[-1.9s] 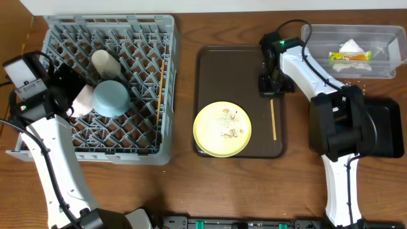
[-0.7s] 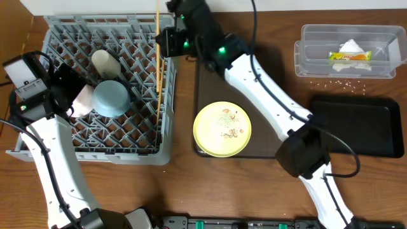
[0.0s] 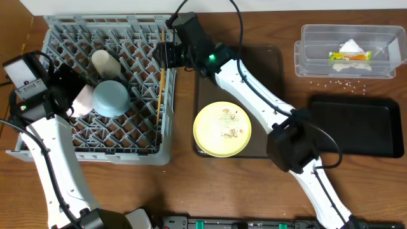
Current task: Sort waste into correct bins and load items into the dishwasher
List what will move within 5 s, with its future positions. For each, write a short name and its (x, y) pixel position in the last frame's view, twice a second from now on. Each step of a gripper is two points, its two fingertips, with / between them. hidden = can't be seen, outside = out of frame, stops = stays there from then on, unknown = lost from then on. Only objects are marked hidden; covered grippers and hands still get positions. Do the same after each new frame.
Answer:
yellow plate: (222, 129) (222, 129) (222, 129) (222, 129) (222, 129) (224, 127) (239, 110) (251, 97) stops
rice and food scraps: (229, 125) (229, 125) (229, 125) (229, 125) (229, 125) (230, 124) (245, 108) (256, 95) stops
right gripper: (153, 54)/(163, 54) (200, 37)/(209, 39) (233, 73)/(242, 75) (237, 93)/(245, 100) (233, 104)/(237, 109) (238, 107)/(241, 111) (254, 90)/(258, 95) (257, 79)/(262, 84) (217, 92)/(227, 96) (219, 121)/(229, 112) (221, 123)/(230, 112)

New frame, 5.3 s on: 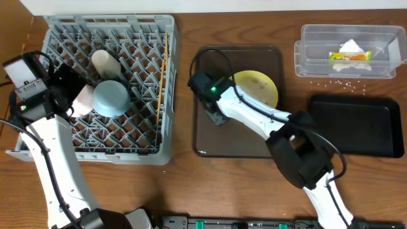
yellow plate: (250, 95) (241, 94) (248, 87) (275, 74) (326, 69) (354, 88) (364, 104) (357, 107) (358, 105) (355, 103) (354, 99)
rice and food scraps: (256, 94) (246, 94) (253, 87) (281, 75) (333, 71) (359, 92) (366, 112) (361, 122) (364, 124) (362, 126) (360, 127)
right gripper: (221, 123)/(230, 112) (213, 123)/(221, 112) (218, 112)/(225, 104) (244, 91)/(249, 86) (294, 70)/(299, 67) (326, 72)/(331, 69) (352, 78)/(356, 75) (348, 80)/(353, 77) (354, 76)/(358, 77) (356, 73)/(361, 75) (361, 68)/(366, 72)

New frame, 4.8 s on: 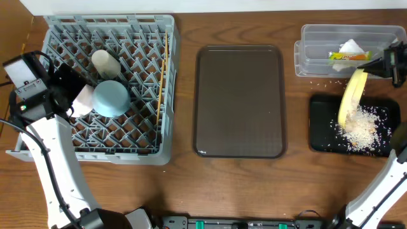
yellow plate: (352, 99) (357, 100) (362, 102) (364, 98) (368, 95) (374, 97) (374, 96) (332, 71) (258, 28) (200, 22) (235, 59)
right gripper: (357, 67)/(362, 71) (367, 70)/(371, 74) (376, 73)/(380, 76) (380, 70)/(384, 74) (384, 67)/(388, 71) (390, 68)/(394, 73) (392, 68)/(396, 72) (346, 45)/(350, 49) (262, 10)/(267, 14) (198, 6)/(202, 9) (164, 24)/(167, 27)

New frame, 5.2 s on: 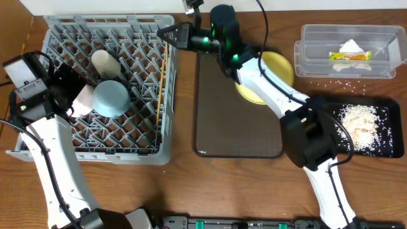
yellow plate: (265, 78) (271, 79) (274, 80) (274, 80) (274, 80) (275, 77) (253, 67) (218, 57) (188, 50) (157, 44) (147, 40)
right gripper: (157, 32)/(160, 36) (205, 40)/(213, 42) (236, 41)/(247, 42) (240, 51)/(252, 52) (236, 75)/(249, 73) (238, 88)/(250, 82) (221, 79)/(231, 75) (191, 66)/(201, 64) (166, 57)/(175, 57) (141, 47)/(149, 50) (132, 41)/(140, 46)

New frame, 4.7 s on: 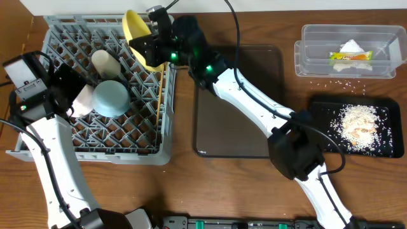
yellow plate: (143, 41) (150, 40) (155, 39) stops
right gripper: (129, 43)/(137, 46) (135, 40)/(143, 45) (130, 43)/(145, 53) (194, 23)/(203, 40) (271, 50)/(282, 54) (293, 83)/(312, 76) (295, 87)/(313, 80) (295, 85)/(314, 78) (298, 85)/(319, 79) (308, 94)/(340, 90) (303, 110)/(339, 101)

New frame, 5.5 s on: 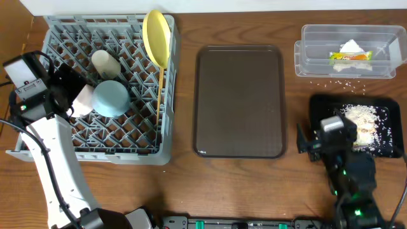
left gripper: (64, 65)/(86, 81) (64, 65)/(86, 81) (64, 65)/(86, 81) (64, 65)/(86, 81) (64, 65)/(86, 81) (64, 65)/(86, 81) (68, 70)/(90, 86) (86, 93)/(112, 104) (102, 113)/(132, 117) (100, 123)/(134, 120) (100, 129)/(135, 122)
right gripper: (299, 125)/(338, 111) (307, 132)/(346, 118) (318, 132)/(361, 127) stops

